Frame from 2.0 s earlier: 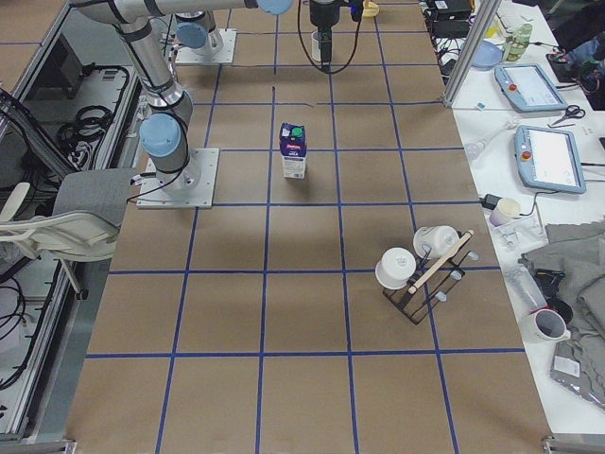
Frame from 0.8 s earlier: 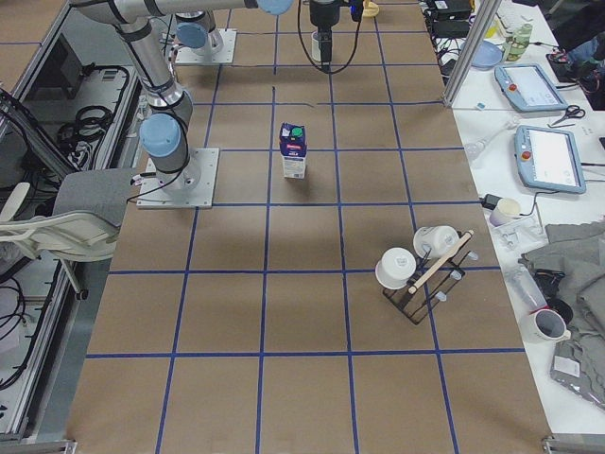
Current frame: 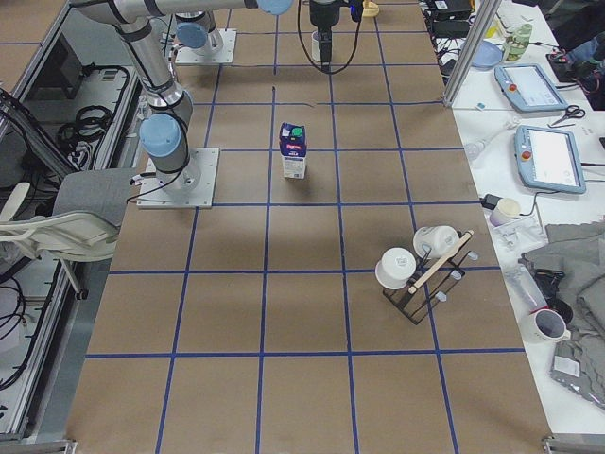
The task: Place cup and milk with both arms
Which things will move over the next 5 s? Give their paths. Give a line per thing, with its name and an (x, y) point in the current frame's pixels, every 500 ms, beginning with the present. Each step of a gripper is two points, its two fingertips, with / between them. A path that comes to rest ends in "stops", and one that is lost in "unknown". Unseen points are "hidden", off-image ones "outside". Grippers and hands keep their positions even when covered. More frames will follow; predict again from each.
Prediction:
white cup: (321, 46) (321, 46) (321, 46) (321, 46) (321, 46) (321, 46) (324, 48) (346, 59) (369, 71) (373, 78) (374, 85)
robot's left gripper: outside outside outside (317, 13)/(321, 22) (319, 26)/(323, 33) (319, 36)/(320, 39) (325, 36)/(325, 36) (350, 37)/(351, 37) (367, 59)/(367, 59) (371, 72)/(371, 72) (371, 77)/(371, 78)
robot's right gripper: (324, 52)/(326, 71) (324, 52)/(326, 71) (324, 52)/(326, 71) (324, 53)/(325, 71) (324, 53)/(325, 71) (324, 53)/(325, 71) (324, 53)/(325, 71) (324, 53)/(326, 72) (325, 55)/(327, 73) (326, 59)/(328, 77) (325, 80)/(327, 99)

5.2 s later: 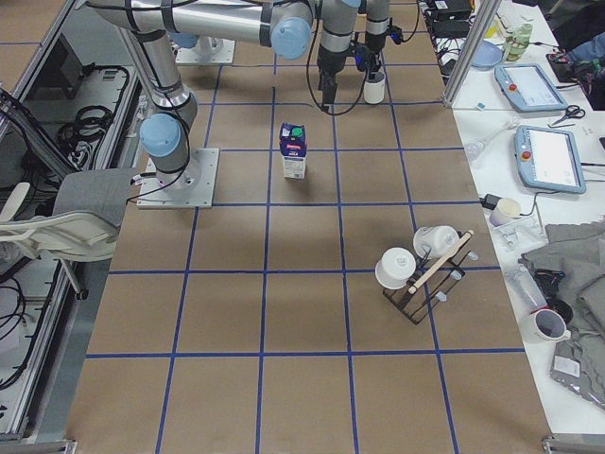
blue and white milk carton: (293, 150) (293, 150) (293, 150) (298, 150) (310, 149) (321, 148) (343, 137) (366, 126) (384, 116) (382, 109) (380, 101)
robot's left gripper: (371, 76)/(372, 77) (364, 45)/(368, 54) outside/(354, 1) outside stops
robot's right gripper: (321, 92)/(324, 111) (307, 116)/(307, 135) (297, 123)/(295, 143) (293, 131)/(292, 149) (294, 137)/(293, 147) (317, 129)/(317, 138) (358, 118)/(360, 128) (378, 110)/(379, 119) (384, 94)/(385, 101) (383, 79)/(383, 86) (381, 75)/(381, 82)

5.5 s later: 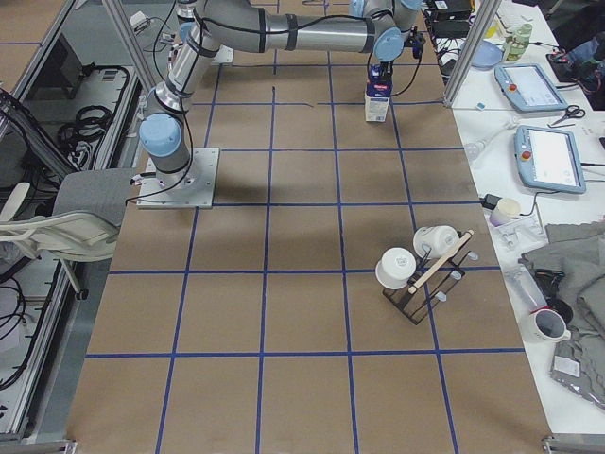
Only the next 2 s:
robot's right gripper: (380, 74)/(380, 83) (381, 63)/(381, 81) (368, 35)/(369, 53) (327, 35)/(331, 52) (317, 45)/(319, 61)

